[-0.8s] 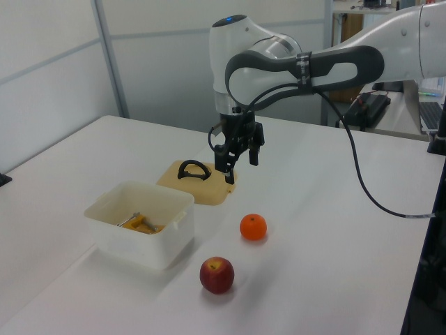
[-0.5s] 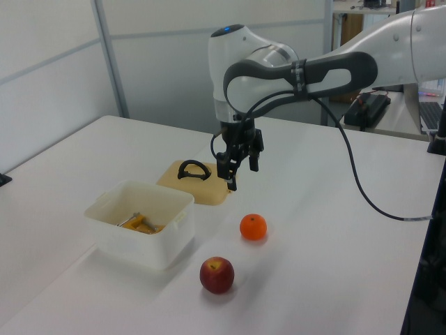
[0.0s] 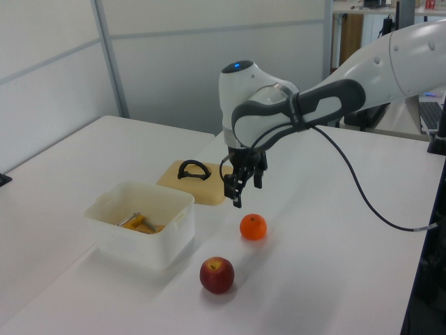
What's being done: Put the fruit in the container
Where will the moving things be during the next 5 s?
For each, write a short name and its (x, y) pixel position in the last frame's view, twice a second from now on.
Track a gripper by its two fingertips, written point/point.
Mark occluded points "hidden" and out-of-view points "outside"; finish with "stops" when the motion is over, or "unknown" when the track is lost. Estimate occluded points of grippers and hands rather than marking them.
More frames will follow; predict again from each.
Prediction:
orange: (253, 228) (253, 228) (254, 226) (244, 203) (199, 177) (172, 196) (174, 225) stops
gripper: (257, 188)/(238, 206) (262, 207)/(246, 227) (262, 214)/(249, 232) (252, 195)/(239, 210) (211, 172)/(191, 180) (186, 192)/(162, 197) (191, 184)/(160, 195) (211, 228)/(187, 250) (224, 261)/(203, 289) (229, 256)/(208, 282) (229, 254)/(210, 280)

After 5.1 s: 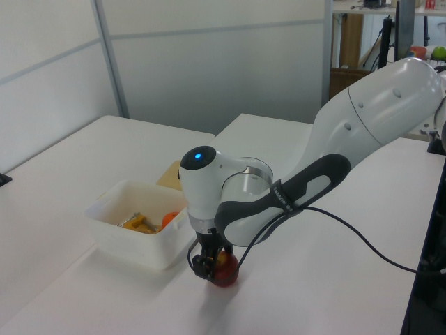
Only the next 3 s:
red apple: (222, 269) (201, 241) (175, 195) (157, 216) (123, 218) (125, 219) (128, 231)
gripper: (228, 255)/(210, 280) (209, 230)/(188, 250) (187, 187)/(159, 196) (183, 193)/(151, 200) (201, 192)/(173, 206) (216, 187)/(194, 207) (218, 184)/(196, 205)

